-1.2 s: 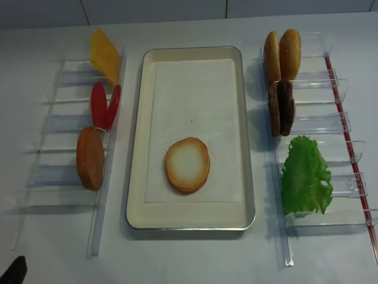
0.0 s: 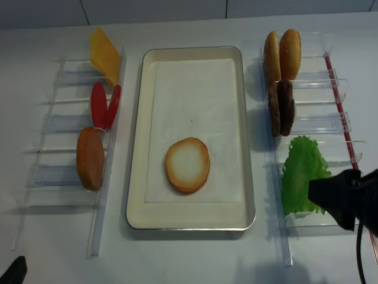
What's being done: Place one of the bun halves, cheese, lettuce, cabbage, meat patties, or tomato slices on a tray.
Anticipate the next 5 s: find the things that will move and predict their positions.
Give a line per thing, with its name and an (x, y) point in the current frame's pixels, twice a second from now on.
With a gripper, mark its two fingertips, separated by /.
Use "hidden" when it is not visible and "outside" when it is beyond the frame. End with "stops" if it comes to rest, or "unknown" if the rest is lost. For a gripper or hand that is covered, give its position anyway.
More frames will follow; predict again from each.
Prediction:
green lettuce leaf: (297, 175) (297, 175) (297, 175) (297, 175) (295, 170) (293, 164) (245, 160) (180, 157) (169, 166) (175, 167) (183, 164)
right gripper: (309, 189)/(315, 196) (304, 179)/(310, 186) (299, 168)/(305, 175) (294, 158)/(300, 165) (297, 148)/(302, 154) (300, 138)/(304, 143) (250, 130)/(253, 135) (179, 123)/(182, 128) (164, 133)/(168, 137) (172, 137)/(178, 142) (180, 141)/(189, 146)

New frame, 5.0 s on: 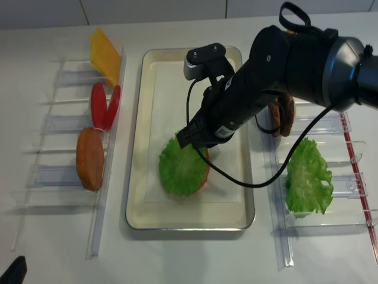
right gripper: (180, 141)/(189, 146) (184, 146)/(194, 150) (185, 146)/(198, 151) (195, 143)/(210, 150) (220, 142)/(239, 151) (253, 153)/(272, 165) (304, 180)/(320, 198) outside outside outside outside

